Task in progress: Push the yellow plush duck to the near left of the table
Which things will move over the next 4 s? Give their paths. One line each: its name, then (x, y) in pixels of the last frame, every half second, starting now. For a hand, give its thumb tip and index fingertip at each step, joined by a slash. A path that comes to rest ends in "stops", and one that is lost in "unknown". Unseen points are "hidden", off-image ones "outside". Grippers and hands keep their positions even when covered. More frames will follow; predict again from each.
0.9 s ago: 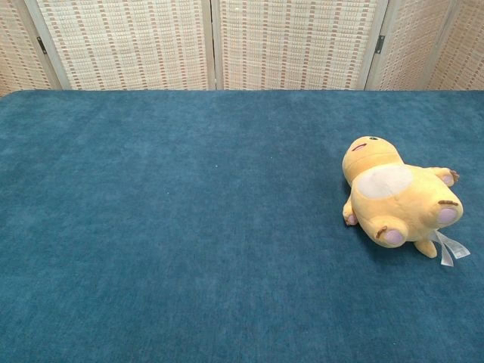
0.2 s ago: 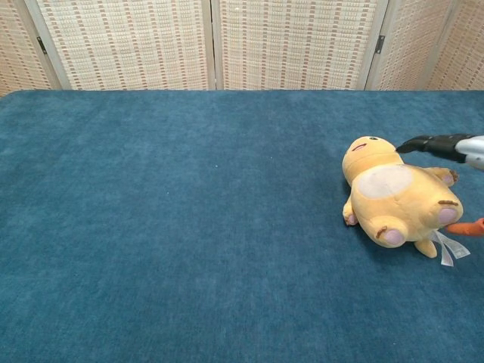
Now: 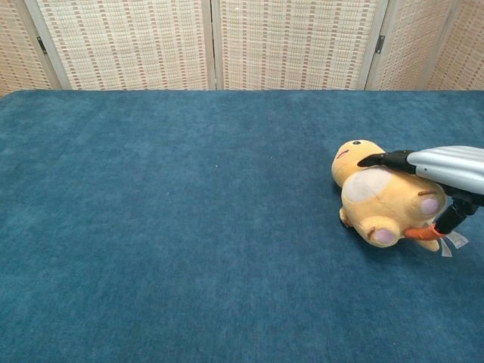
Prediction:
yellow plush duck: (386, 194) (306, 171) (200, 224) (204, 226) (206, 225) (205, 223) (200, 214) (135, 201) (47, 194)
right robot hand: (405, 233)/(358, 164) (319, 198)/(285, 144) (210, 247)/(175, 203) (280, 260)/(214, 163) (475, 225)/(412, 96) outside outside outside outside
left robot hand: outside outside outside outside (37, 266)/(89, 149) (192, 278)/(261, 186) (221, 242)/(260, 196) (171, 204)/(189, 182) (76, 187)/(88, 169)

